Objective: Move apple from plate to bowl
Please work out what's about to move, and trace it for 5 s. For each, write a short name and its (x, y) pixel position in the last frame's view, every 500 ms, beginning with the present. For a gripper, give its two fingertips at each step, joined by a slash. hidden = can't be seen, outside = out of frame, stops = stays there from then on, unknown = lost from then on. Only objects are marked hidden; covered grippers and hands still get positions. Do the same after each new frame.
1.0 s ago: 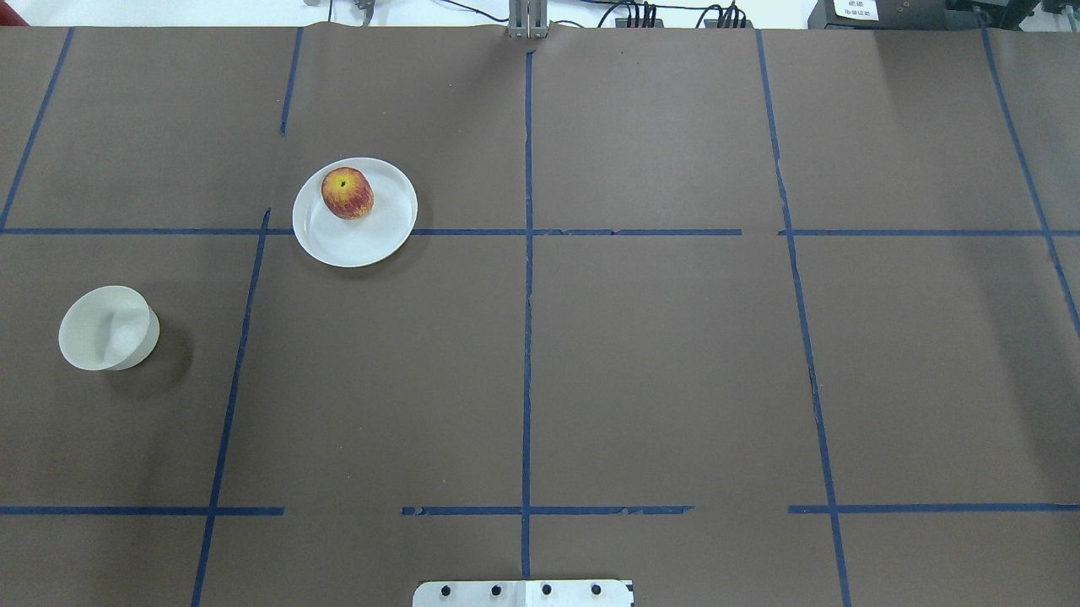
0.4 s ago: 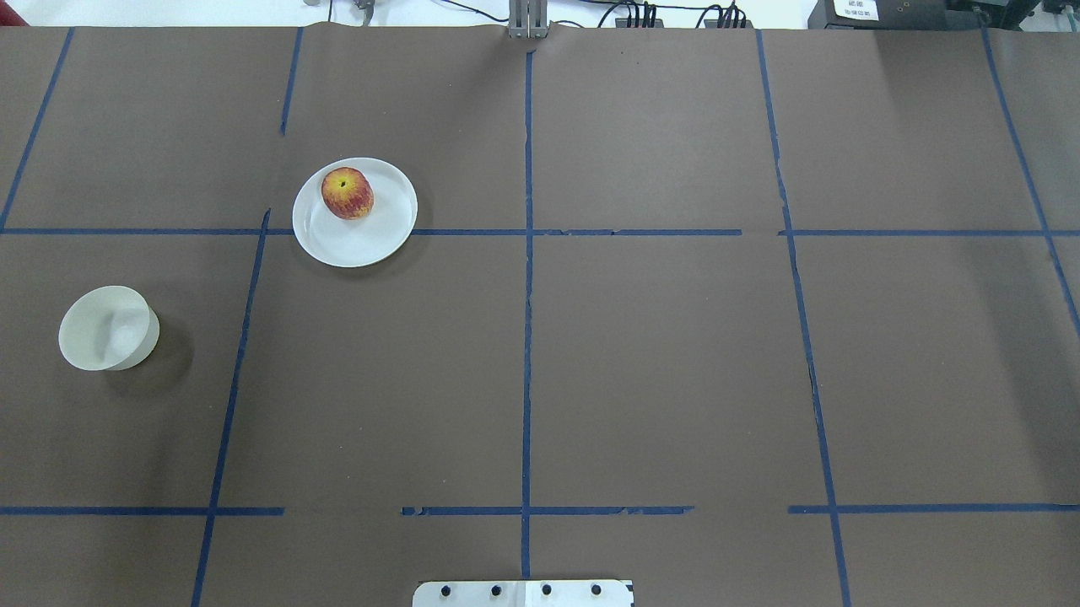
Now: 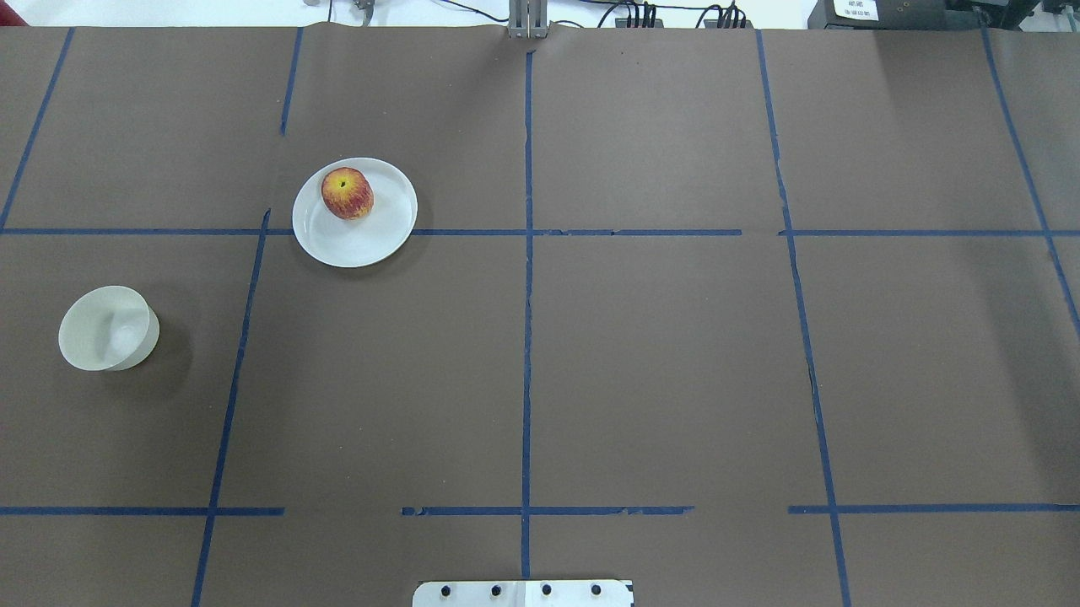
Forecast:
red-yellow apple: (348, 192) (348, 192) (348, 192) (348, 192) (348, 192) (348, 192) (348, 192) (337, 188) (311, 177) (252, 196) (147, 255)
robot's left gripper: outside outside/(51, 137) (148, 162)/(218, 169) (265, 177)/(329, 177) (292, 171)/(352, 168) (304, 179)/(362, 175) (319, 195)/(375, 192) (323, 204)/(377, 200) (308, 176)/(350, 172) (243, 197)/(290, 194) (129, 259)/(181, 256)

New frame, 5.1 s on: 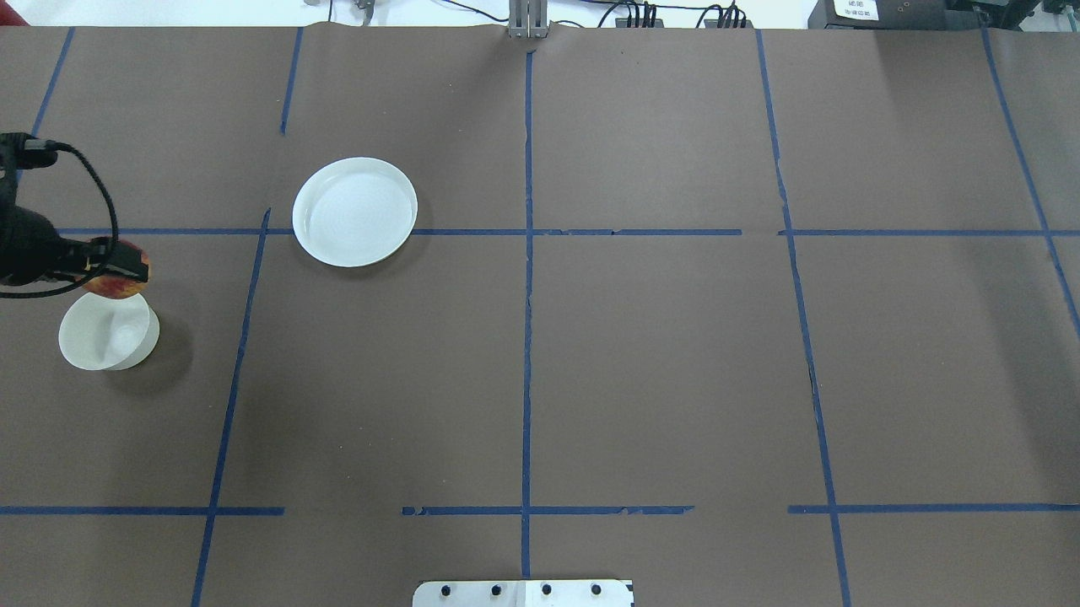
red-yellow apple: (116, 271) (74, 312) (93, 332) (106, 336) stops
robot's left gripper: (97, 275)/(149, 272) (48, 321)/(100, 319) (68, 340)/(118, 339) (68, 336)/(132, 335) (52, 305)/(117, 308) outside outside outside outside stops

